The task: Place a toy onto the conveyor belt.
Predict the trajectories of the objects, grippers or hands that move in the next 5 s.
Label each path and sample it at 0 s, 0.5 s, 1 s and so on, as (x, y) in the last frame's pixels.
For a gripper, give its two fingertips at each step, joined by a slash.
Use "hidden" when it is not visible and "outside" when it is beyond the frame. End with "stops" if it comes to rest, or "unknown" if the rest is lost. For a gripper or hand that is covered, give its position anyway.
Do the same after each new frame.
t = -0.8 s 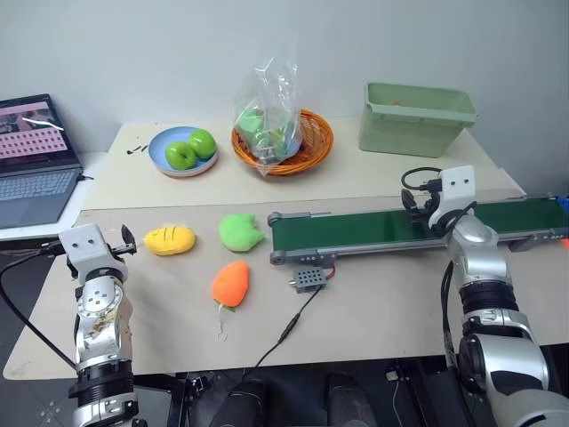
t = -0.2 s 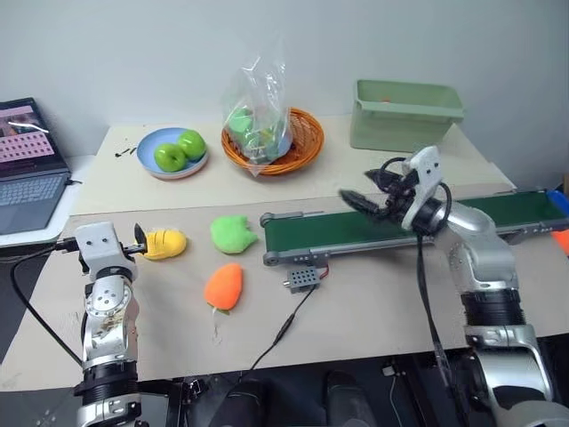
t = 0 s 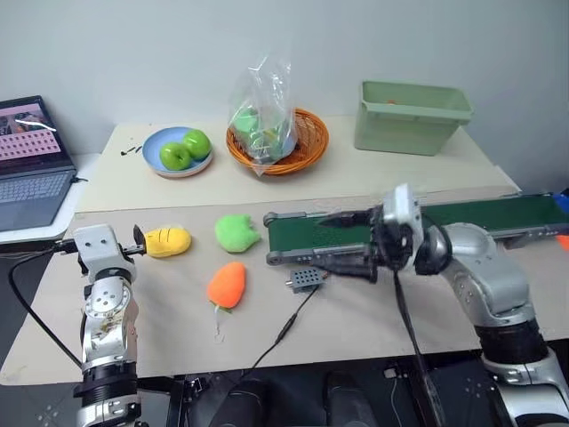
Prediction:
yellow plush toy: (169, 241) (169, 241) (172, 240) (175, 239) (173, 240) (170, 240) (180, 198) (239, 201) (296, 232) (293, 213) (291, 214)
left gripper: (136, 225)/(84, 234) (166, 228)/(120, 231) (178, 232)/(133, 232) (190, 236)/(147, 233) (187, 237)/(153, 234) (179, 236)/(159, 234) (185, 195)/(173, 193) (243, 198)/(232, 195) (301, 232)/(290, 225) (300, 213)/(287, 204) (298, 212)/(283, 201)
right gripper: (308, 261)/(317, 222) (304, 271)/(308, 227) (305, 267)/(310, 222) (307, 262)/(312, 218) (306, 259)/(312, 216) (306, 255)/(316, 212) (308, 251)/(320, 210) (311, 249)/(325, 210) stops

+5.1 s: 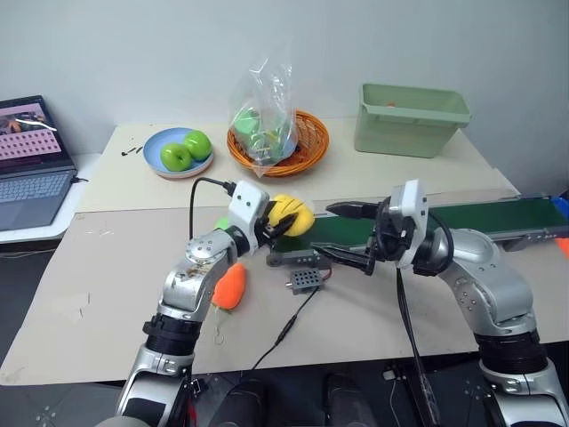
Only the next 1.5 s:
yellow plush toy: (291, 215) (312, 232) (343, 230) hidden
left gripper: (298, 213)/(282, 201) (297, 227)/(269, 208) (272, 245)/(247, 220) (274, 261)/(253, 231)
right gripper: (310, 246)/(325, 208) (316, 243)/(331, 208) (317, 243)/(332, 209) (322, 241)/(337, 208)

